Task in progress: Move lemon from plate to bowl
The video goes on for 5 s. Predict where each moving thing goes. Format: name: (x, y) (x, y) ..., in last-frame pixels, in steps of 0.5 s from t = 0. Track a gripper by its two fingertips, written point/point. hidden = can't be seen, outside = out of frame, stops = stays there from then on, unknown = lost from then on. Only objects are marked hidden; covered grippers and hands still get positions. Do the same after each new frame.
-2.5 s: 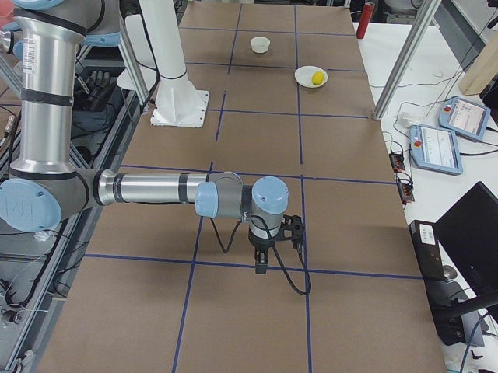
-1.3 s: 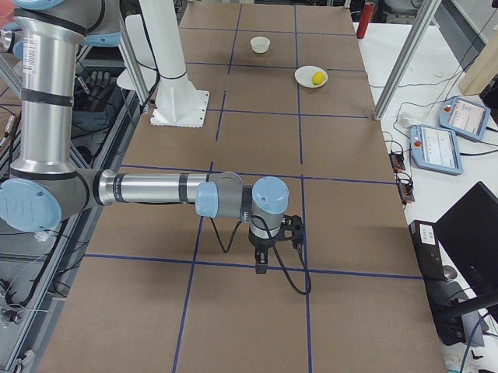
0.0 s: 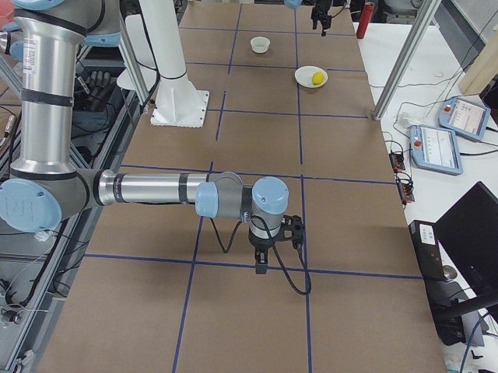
yellow lemon: (317, 78) (317, 78) (317, 78) (317, 78) (317, 78) (317, 78) (317, 70) (312, 57) (297, 38) (284, 31) (271, 30)
right gripper: (314, 30)/(324, 36) (316, 49)/(329, 55) (315, 65)/(329, 71) (308, 73)/(322, 80) (308, 74)/(322, 80) (309, 75)/(323, 81) (311, 68)/(323, 73) (308, 55)/(317, 60) (296, 36)/(300, 42) (283, 30)/(285, 35) (271, 30)/(271, 35)

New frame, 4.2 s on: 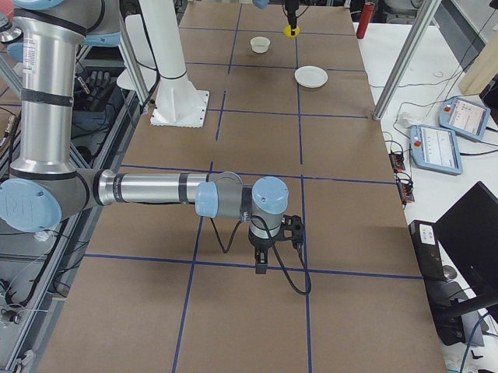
yellow lemon: (292, 31) (279, 31) (267, 31) (265, 35) (263, 38) (262, 40) stops
right gripper: (291, 30)/(293, 35) (279, 30)/(280, 35) (267, 30)/(267, 35) (265, 34)/(265, 39) (265, 34)/(265, 40) (267, 28)/(267, 34) (269, 21)/(269, 28) outside outside outside outside

